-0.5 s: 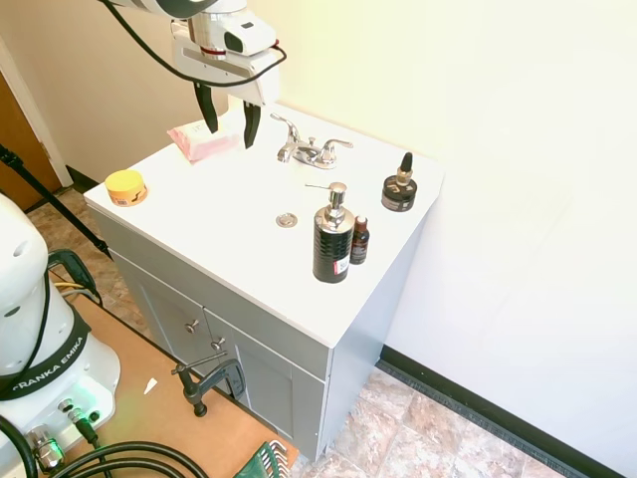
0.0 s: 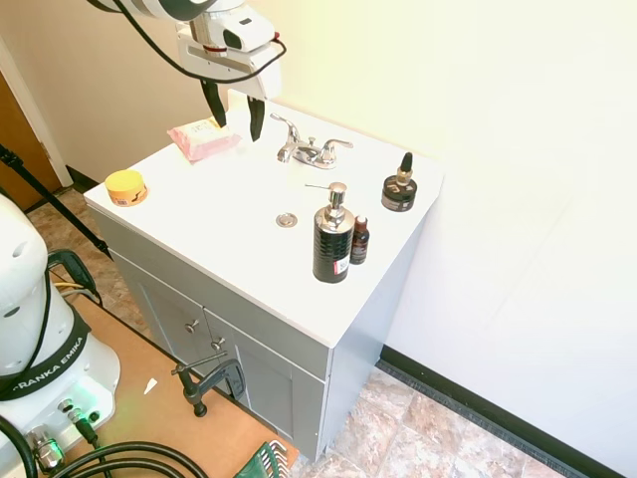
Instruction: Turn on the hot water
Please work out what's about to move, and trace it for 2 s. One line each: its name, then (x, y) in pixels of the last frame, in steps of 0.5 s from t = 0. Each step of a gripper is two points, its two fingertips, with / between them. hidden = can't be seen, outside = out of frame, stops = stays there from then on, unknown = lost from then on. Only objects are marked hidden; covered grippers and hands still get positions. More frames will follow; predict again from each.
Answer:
robot gripper: (222, 127)/(255, 141) (256, 108)/(281, 119) (268, 107)/(292, 115) (280, 115)/(302, 124) (275, 126)/(299, 135)

